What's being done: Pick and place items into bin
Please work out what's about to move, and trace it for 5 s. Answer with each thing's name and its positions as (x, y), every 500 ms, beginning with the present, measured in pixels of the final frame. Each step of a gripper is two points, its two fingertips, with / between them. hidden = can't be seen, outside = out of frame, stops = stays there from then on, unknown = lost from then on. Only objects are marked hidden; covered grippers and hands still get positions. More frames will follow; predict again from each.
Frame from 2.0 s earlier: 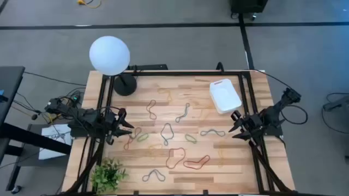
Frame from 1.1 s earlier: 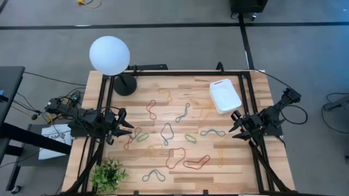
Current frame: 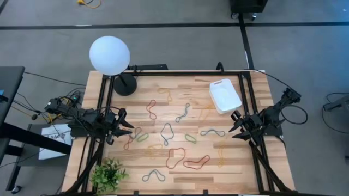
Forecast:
robot's left gripper: (134, 128)/(132, 133) (134, 128)/(132, 132) (134, 126)/(133, 130) (135, 116)/(135, 120) (134, 112)/(134, 116) (135, 115)/(135, 119) (135, 116)/(135, 119) (134, 111)/(134, 114) (130, 108)/(130, 112) (134, 103)/(135, 108) (138, 103)/(139, 107)
robot's right gripper: (232, 137)/(229, 132) (232, 137)/(229, 132) (232, 137)/(229, 132) (232, 137)/(229, 132) (231, 136)/(228, 131) (232, 136)/(229, 131) (232, 136)/(229, 131) (234, 127)/(232, 122) (224, 118)/(223, 113) (204, 116)/(206, 111) (198, 126)/(198, 122)

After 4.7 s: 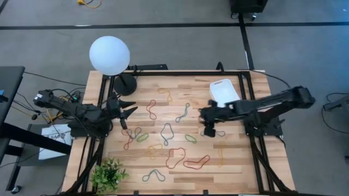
yellow rubber band: (203, 110) (203, 110) (203, 110) hidden hidden hidden (220, 99) stops
robot's right gripper: (199, 124)/(199, 119) (200, 125)/(200, 121) (201, 123)/(202, 119) (201, 123)/(201, 123) (210, 101)/(210, 101) (229, 81)/(229, 81) (225, 95)/(225, 95) (224, 94)/(226, 92) (195, 85)/(198, 82) (172, 90)/(174, 88) (168, 94)/(169, 92)

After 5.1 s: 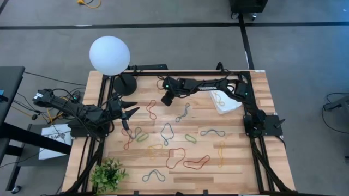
yellow rubber band: (166, 95) (166, 95) (166, 95) hidden hidden hidden hidden (219, 94) (218, 95) hidden hidden
robot's right gripper: (167, 94)/(169, 92) (168, 99)/(170, 97) (168, 103)/(170, 101) (168, 104)/(169, 103) (175, 106)/(175, 106) (219, 94)/(219, 94) (228, 102)/(228, 102) (233, 94)/(233, 94) (221, 93)/(222, 92) (214, 99)/(217, 96) (204, 123)/(205, 120)

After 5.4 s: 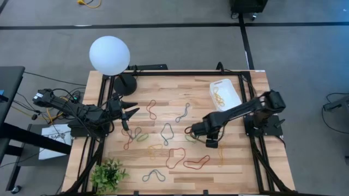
blue rubber band: (213, 132) (213, 132) (213, 130) (214, 124) hidden (223, 103) stops
robot's left gripper: (138, 104)/(140, 108) (138, 104)/(140, 108) (138, 104)/(140, 108) (138, 104)/(140, 108) (138, 104)/(140, 108) (138, 104)/(140, 108) (138, 104)/(140, 108) (141, 103)/(142, 107) (148, 103)/(150, 106) stops
robot's right gripper: (212, 135)/(213, 131) (213, 131)/(213, 127) (212, 132)/(212, 131) (219, 107)/(219, 107) (229, 90)/(230, 90) (226, 98)/(226, 98) (221, 103)/(223, 101) (209, 96)/(211, 94) (200, 124)/(200, 121) (193, 130)/(193, 127) (191, 125)/(191, 122)

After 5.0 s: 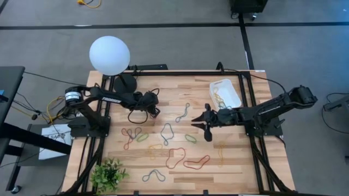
red rubber band: (152, 109) (152, 109) hidden (169, 118) (171, 119) (171, 119) (177, 114) (186, 107) (194, 100) hidden hidden
robot's left gripper: (150, 104)/(153, 106) (153, 106)/(153, 107) (171, 110)/(171, 110) (175, 116)/(175, 116) (175, 117)/(175, 117) (173, 117)/(173, 117) (171, 117)/(171, 117) (168, 107)/(169, 110) (166, 104)/(167, 107) stops
robot's right gripper: (191, 125)/(191, 122) (192, 125)/(192, 122) (191, 119)/(192, 114) (180, 117)/(182, 109) (173, 123)/(174, 116) (173, 120)/(174, 118) (174, 119)/(174, 119) (174, 115)/(174, 115) (193, 94)/(193, 94) (222, 91)/(222, 91) (224, 99)/(224, 99)

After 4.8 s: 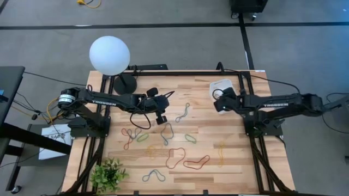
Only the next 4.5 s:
blue rubber band: (183, 113) (183, 113) (183, 113) (183, 113) (183, 113) (183, 113) (183, 113) (183, 113) (175, 118) (170, 123)
robot's left gripper: (166, 104)/(166, 106) (166, 104)/(166, 106) (166, 104)/(166, 106) (161, 102)/(162, 104) (135, 102)/(136, 105) (137, 112)/(138, 115) (140, 113)/(140, 116) (141, 113)/(141, 115) (147, 109)/(148, 111) (162, 112)/(163, 117)
robot's right gripper: (225, 96)/(225, 96) (223, 102)/(223, 102) (222, 101)/(225, 99) (210, 94)/(213, 92) (194, 110)/(195, 106) (182, 121)/(182, 117) (181, 118)/(181, 115) (181, 121)/(181, 119) (172, 118)/(172, 118) (172, 123)/(172, 123)

